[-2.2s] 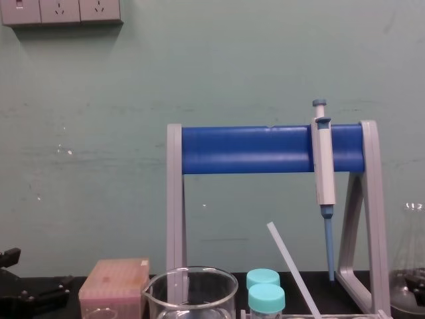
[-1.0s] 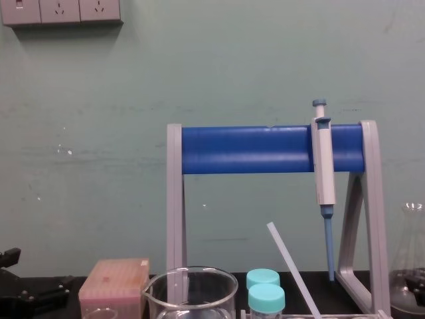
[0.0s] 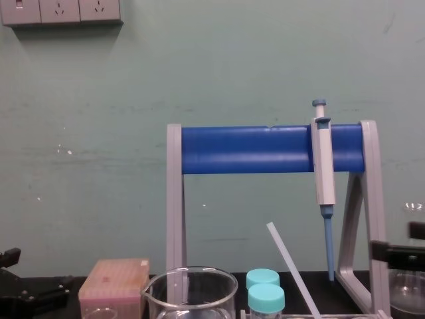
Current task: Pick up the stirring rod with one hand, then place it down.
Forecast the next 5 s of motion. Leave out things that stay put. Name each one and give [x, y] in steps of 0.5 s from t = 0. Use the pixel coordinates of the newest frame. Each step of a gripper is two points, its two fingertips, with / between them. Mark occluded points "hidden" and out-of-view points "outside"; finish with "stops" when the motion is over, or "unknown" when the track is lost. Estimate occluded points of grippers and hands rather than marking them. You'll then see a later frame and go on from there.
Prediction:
white stirring rod: [313, 308] [313, 308] [313, 308] [313, 308] [313, 308] [313, 308] [318, 289] [324, 266] [337, 198] [352, 132] [355, 118]
right black gripper: [373, 251]/[412, 230] [309, 265]/[339, 241] [274, 270]/[303, 246] [260, 273]/[289, 249] [261, 270]/[285, 251] [270, 264]/[280, 256] [283, 241]/[289, 235] [296, 214]/[301, 209] [316, 142]/[322, 138] [335, 76]/[341, 72] [339, 62]/[345, 58]

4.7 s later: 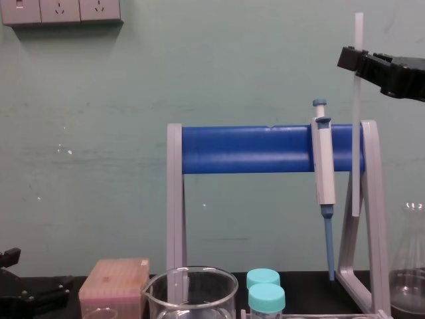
white stirring rod: [357, 114] [354, 120] [351, 126] [349, 131] [346, 134] [345, 136] [345, 137] [342, 158] [338, 203] [331, 239] [319, 255]
right black gripper: [341, 59]/[347, 55] [338, 65]/[344, 61] [334, 70]/[340, 66] [331, 76]/[337, 72] [329, 78]/[335, 74] [327, 80]/[333, 76] [327, 81]/[333, 77] [322, 103]/[327, 99] [315, 149]/[320, 145] [307, 185]/[312, 181] [296, 199]/[301, 195]

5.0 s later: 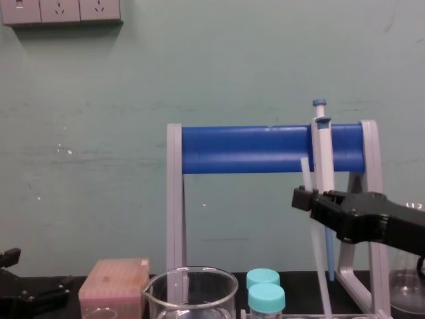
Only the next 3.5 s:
white stirring rod: [319, 255] [314, 278] [315, 289] [315, 301] [315, 306] stops
right black gripper: [296, 199]/[301, 195] [286, 225]/[292, 220] [285, 234]/[293, 228] [284, 243]/[293, 236] [277, 248]/[296, 237] [284, 233]/[314, 220] [359, 218]/[385, 205] outside

